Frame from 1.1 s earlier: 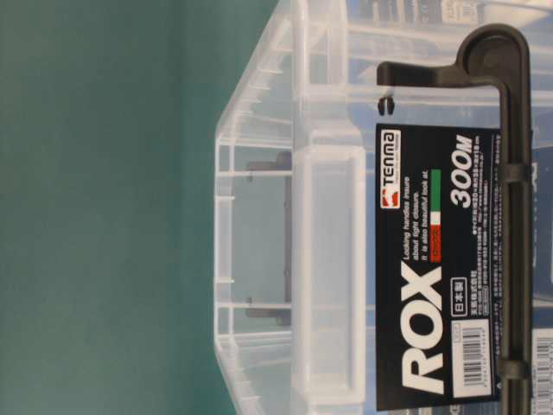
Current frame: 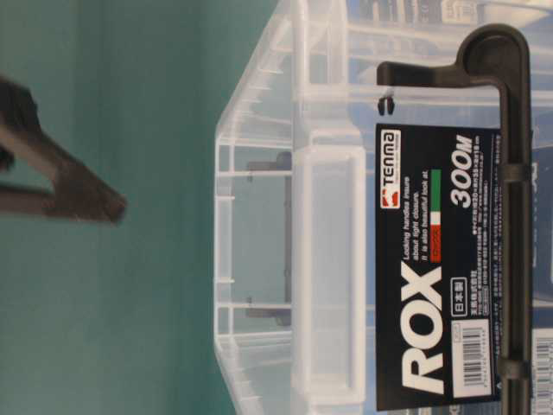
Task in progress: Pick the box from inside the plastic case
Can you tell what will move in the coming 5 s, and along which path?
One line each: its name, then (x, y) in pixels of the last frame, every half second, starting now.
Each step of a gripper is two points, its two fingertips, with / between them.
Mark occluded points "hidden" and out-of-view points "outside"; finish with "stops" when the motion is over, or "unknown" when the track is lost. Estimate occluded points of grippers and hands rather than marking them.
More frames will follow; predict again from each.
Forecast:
small black box with white label: (505, 376) (505, 376) (505, 376) (505, 376) (505, 376) (452, 367) (366, 354) (280, 340) (57, 156) hidden hidden
black robot gripper: (121, 216)/(124, 202) (209, 270)/(203, 247) (298, 323)/(282, 292) (385, 372)/(354, 337) (443, 400)/(410, 371) (405, 393)/(381, 366) (319, 372)/(305, 343) (234, 351)/(230, 320) outside outside outside

